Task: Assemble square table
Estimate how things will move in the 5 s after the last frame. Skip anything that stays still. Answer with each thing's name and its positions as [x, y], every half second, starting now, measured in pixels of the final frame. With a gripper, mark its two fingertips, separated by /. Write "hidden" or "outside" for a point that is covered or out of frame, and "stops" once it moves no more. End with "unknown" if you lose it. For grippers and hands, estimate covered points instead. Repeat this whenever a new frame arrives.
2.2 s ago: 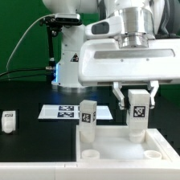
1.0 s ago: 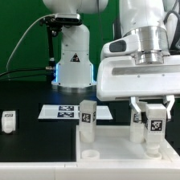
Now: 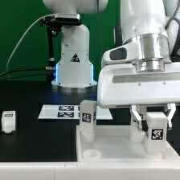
gripper: [147, 129]/[163, 129] [138, 130]/[172, 128] [144, 130]/outside [133, 128]/[168, 127] [142, 127]/[159, 128] [148, 128]/[159, 132] [153, 129]/[159, 135] [143, 126]/[173, 133] [138, 128]/[177, 127] [145, 128]/[169, 128] [144, 127]/[157, 130]

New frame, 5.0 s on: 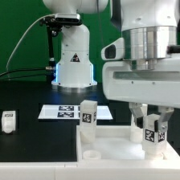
gripper: [144, 127]/[157, 130] [144, 126]/[152, 130] [137, 125]/[171, 129] [141, 125]/[178, 124] [148, 125]/[169, 125] [151, 123]/[163, 126] [152, 123]/[159, 126] [147, 121]/[169, 128] [142, 123]/[178, 127] [142, 126]/[175, 128] [149, 126]/[164, 129]

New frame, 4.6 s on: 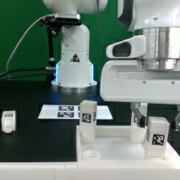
gripper: [142, 126]/[174, 128] [151, 126]/[163, 129] [156, 126]/[162, 130] [144, 125]/[175, 133] [142, 128]/outside [143, 129]/[177, 128] [146, 127]/[172, 128] [150, 126]/[167, 129] [149, 126]/[158, 131] [150, 125]/[151, 131] [152, 122]/[155, 132]

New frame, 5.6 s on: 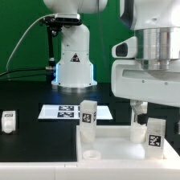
gripper: [144, 123]/[175, 131] [143, 126]/outside [149, 129]/[172, 132] [154, 128]/[166, 133] [159, 129]/[160, 134] [158, 125]/[160, 136] [153, 113]/[165, 121] [153, 114]/[165, 122] [153, 115]/[165, 123] [130, 102]/[145, 106] [115, 98]/[136, 100]

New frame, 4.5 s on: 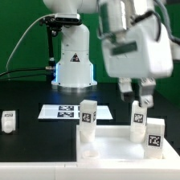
gripper: [130, 102]/[145, 106] [115, 98]/[136, 100] [74, 96]/[102, 96] [57, 100]/[92, 98] [27, 107]/[61, 105] [9, 108]/[41, 107] [2, 110]/[33, 110] outside/[26, 112] outside/[24, 118] outside/[21, 120] [0, 121]/[16, 120]

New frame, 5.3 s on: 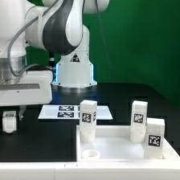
white table leg with tags: [10, 122] [17, 116] [20, 113] [22, 112] [23, 110] [29, 116] [34, 117] stops
gripper: [4, 120]/[16, 120] [14, 114]/[24, 111] [33, 113]/[37, 108] [25, 112]/[25, 107] [27, 109]/[22, 105] [34, 115]/[28, 110] [39, 117]/[34, 111] [41, 120]/[31, 107] [38, 111]/[42, 98] [22, 106]/[42, 96] [19, 104]/[45, 98]

